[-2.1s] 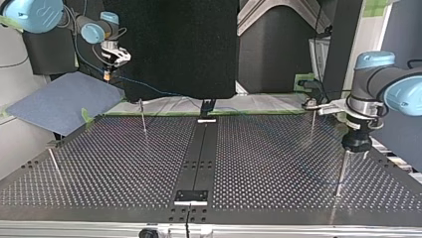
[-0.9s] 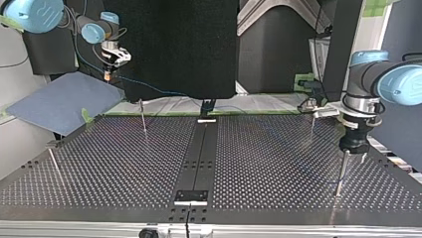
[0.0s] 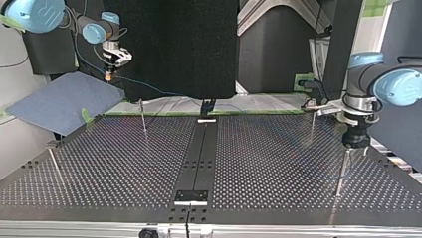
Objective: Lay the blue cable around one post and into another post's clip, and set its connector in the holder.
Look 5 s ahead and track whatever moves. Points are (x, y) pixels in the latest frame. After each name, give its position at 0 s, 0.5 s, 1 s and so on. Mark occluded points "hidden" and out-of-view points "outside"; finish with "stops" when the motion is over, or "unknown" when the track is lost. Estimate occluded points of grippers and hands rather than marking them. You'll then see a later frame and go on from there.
robot's left gripper: (354, 155) (354, 145) (350, 142) (329, 127) (327, 109) (319, 101) (326, 92) (323, 92) (318, 90) (320, 83) (334, 96)

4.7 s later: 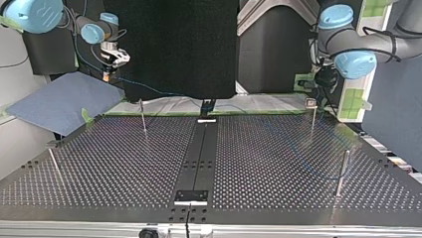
robot's left gripper: (325, 88) (341, 100) (361, 109) (358, 119) (365, 145) (379, 160) (370, 148) (375, 139) stops

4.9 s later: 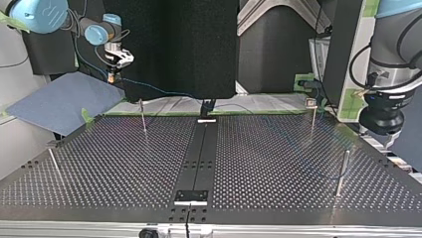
robot's left gripper: (376, 137) (350, 129) (299, 118) (276, 102) (260, 92) (244, 87) (224, 81) (198, 82) (176, 67) (173, 64) (174, 72)
robot's right gripper: (114, 78) (115, 78) (117, 78) (120, 84) (126, 84) stops

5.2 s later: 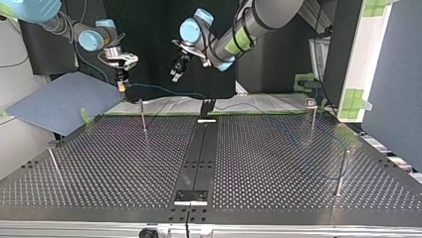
robot's left gripper: (173, 77) (179, 81) (189, 79) (198, 75) (201, 74) (194, 84) (194, 89) (195, 89) (195, 96) (198, 98) (199, 98)

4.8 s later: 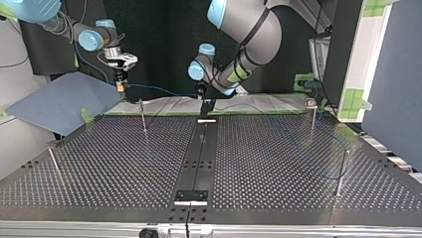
blue cable: (270, 119) (268, 118) (267, 117) (265, 117) (263, 116) (261, 115) (260, 115) stops
robot's left gripper: (199, 98) (198, 98) (194, 98) (183, 103) (178, 99) (172, 94) (166, 93) (164, 100) (166, 103) (169, 105) (172, 106)
robot's right gripper: (123, 87) (123, 87) (119, 86) (107, 88) (95, 84) (89, 83) (89, 86) (87, 87) (85, 90) (83, 94) (82, 97)

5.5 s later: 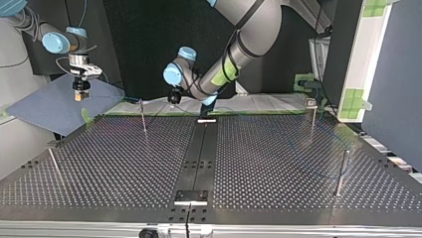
robot's left gripper: (171, 106) (171, 107) (172, 107) (171, 107) (171, 107) (173, 110) (174, 110) (172, 109) (167, 101) (168, 88) (151, 91)
robot's right gripper: (82, 97) (82, 97) (82, 97) (81, 98) (81, 99) (81, 100) (81, 102) (82, 102) (91, 105) stops

